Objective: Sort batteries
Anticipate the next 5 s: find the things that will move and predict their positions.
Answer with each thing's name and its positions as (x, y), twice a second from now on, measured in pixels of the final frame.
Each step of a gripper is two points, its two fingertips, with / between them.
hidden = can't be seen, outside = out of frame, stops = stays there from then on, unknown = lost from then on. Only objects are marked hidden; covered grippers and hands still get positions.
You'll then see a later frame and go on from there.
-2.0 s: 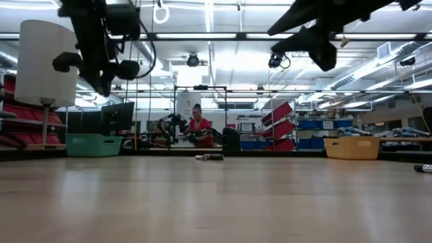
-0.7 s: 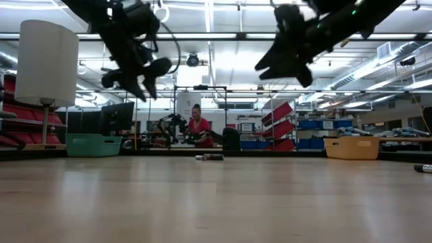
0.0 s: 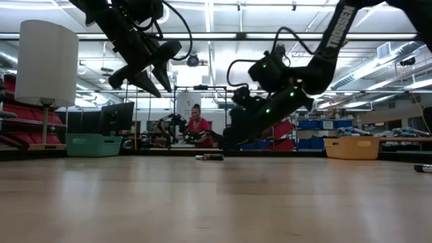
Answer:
black and copper battery: (214, 157) (213, 157) (211, 157) (213, 150) (220, 94) (219, 45) (220, 46) (221, 44) (217, 43) (173, 54) (86, 95)
robot's left gripper: (161, 96)/(171, 91) (160, 98)/(170, 93) (160, 98)/(170, 93) (162, 99)/(171, 93) (193, 75)/(201, 65) (214, 49)/(217, 36) (225, 48)/(229, 36) (222, 50)/(226, 38) (227, 44)/(229, 40) (185, 58)/(188, 56) (86, 94)/(92, 95)
robot's right gripper: (219, 146)/(226, 146) (210, 155)/(215, 154) (217, 165)/(220, 165) (217, 157)/(218, 156) (220, 103)/(221, 104) (223, 46)/(225, 48) (222, 49)/(223, 51) (224, 47)/(226, 49) (223, 41)/(225, 44) (234, 63)/(239, 68) (230, 53)/(235, 59)

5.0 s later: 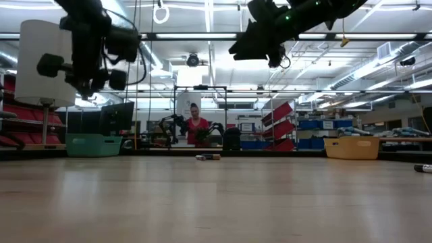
silver and black battery: (200, 158) (200, 158) (200, 158) (200, 158) (200, 158) (200, 158) (200, 158) (200, 158) (200, 158) (200, 158) (191, 158)
robot's left gripper: (86, 94)/(92, 95) (84, 106)/(97, 110) (170, 101)/(179, 98) (183, 109)/(193, 104) (175, 106)/(187, 100) (158, 82)/(168, 76) (158, 82)/(169, 76) (195, 125)/(200, 121) (208, 141)/(210, 139) (207, 154)/(207, 153) (205, 160)/(205, 160)
robot's right gripper: (230, 53)/(235, 59) (230, 54)/(234, 60) (255, 96)/(258, 102) (232, 129)/(236, 132) (214, 145)/(218, 145) (220, 148)/(222, 149) (222, 141)/(225, 143) (232, 72)/(234, 76) (244, 47)/(246, 52) (260, 46)/(263, 52) (259, 46)/(263, 52)

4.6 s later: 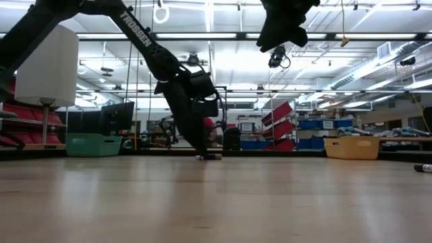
black and copper battery: (213, 157) (215, 153) (217, 150) (230, 125) (216, 104) (146, 125) (119, 124) (102, 124) (103, 124) hidden hidden
silver and black battery: (200, 158) (189, 158) (178, 158) (174, 158) (177, 158) stops
robot's left gripper: (207, 156)/(207, 156) (205, 160)/(205, 160) (209, 151)/(209, 150) (218, 122)/(218, 121) (215, 103)/(215, 101) (134, 121)/(135, 122) (93, 116)/(94, 117) (92, 117)/(94, 118) (93, 117)/(95, 118) (93, 117)/(96, 118) (110, 119)/(115, 119)
robot's right gripper: (259, 45)/(263, 51) (259, 46)/(263, 52) (257, 64)/(260, 68) (260, 97)/(261, 98) (251, 85)/(252, 85) (252, 74)/(254, 76) (250, 70)/(252, 73) (246, 66)/(249, 68) (246, 66)/(249, 68) (247, 67)/(250, 69) (290, 96)/(292, 102)

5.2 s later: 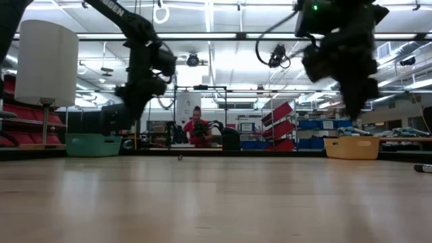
silver and black battery: (427, 169) (427, 169) (427, 169) (424, 167) (403, 157) (361, 136) (349, 123) (328, 132) (306, 157) stops
robot's left gripper: (130, 120)/(135, 120) (168, 117)/(172, 116) (166, 116)/(170, 115) (165, 116)/(169, 115) (168, 116)/(172, 115) (178, 114)/(182, 111) (201, 101)/(206, 97) (173, 110)/(179, 108) (172, 111)/(177, 110) (168, 110)/(172, 110) (136, 99)/(140, 99)
robot's right gripper: (343, 112)/(346, 119) (419, 136)/(427, 140) outside outside (411, 161)/(412, 161) (362, 136)/(363, 136) (343, 107)/(344, 107) (339, 116)/(347, 115) (307, 117)/(314, 120) (296, 141)/(300, 142) (307, 159)/(309, 159)

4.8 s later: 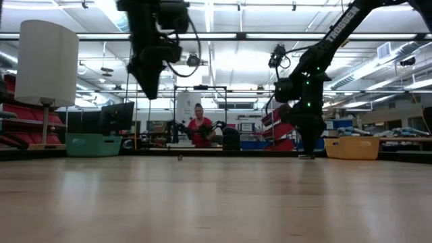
silver and black battery: (180, 158) (180, 158) (180, 158) (180, 158) (180, 158) (180, 158) (180, 158) (180, 158) (180, 158) (183, 158) (193, 158)
silver and black battery: (306, 157) (308, 149) (310, 141) (334, 129) hidden hidden hidden hidden hidden hidden hidden
robot's left gripper: (153, 100)/(157, 100) (126, 95)/(132, 94) (127, 92)/(133, 90) (139, 88)/(144, 86) (136, 98)/(143, 96) (124, 112)/(131, 110) (157, 131)/(165, 127) (174, 144)/(189, 141) (174, 162)/(189, 161) (179, 163)/(181, 163) (186, 153)/(186, 153)
robot's right gripper: (307, 153)/(309, 153) (308, 162)/(308, 162) (307, 142)/(308, 142) (338, 125)/(342, 124) (300, 118)/(307, 119) (224, 101)/(231, 107) (220, 80)/(226, 85) (248, 61)/(252, 64) (251, 61)/(254, 64) (262, 71)/(264, 74) (276, 120)/(279, 124)

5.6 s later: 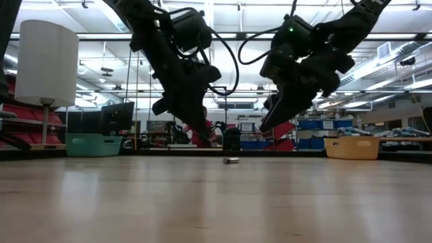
silver and black battery: (231, 161) (260, 162) (275, 163) (282, 156) (299, 137) (348, 123) (347, 126) hidden hidden hidden hidden
robot's left gripper: (201, 131)/(205, 129) (178, 104)/(182, 103) (166, 83)/(170, 81) (166, 79)/(169, 77) (169, 77)/(172, 75) (189, 62)/(192, 60) (171, 76)/(174, 75) (148, 63)/(151, 62) (146, 65)/(147, 62) (137, 79)/(138, 75) (126, 81)/(128, 77)
robot's right gripper: (267, 127)/(263, 130) (271, 143)/(263, 141) (284, 179)/(278, 178) (274, 162)/(273, 162) (294, 137)/(293, 137) (348, 124)/(349, 124) (345, 126)/(349, 123) (296, 72)/(299, 75) (310, 55)/(311, 57) (316, 61)/(316, 62) (325, 55)/(325, 56)

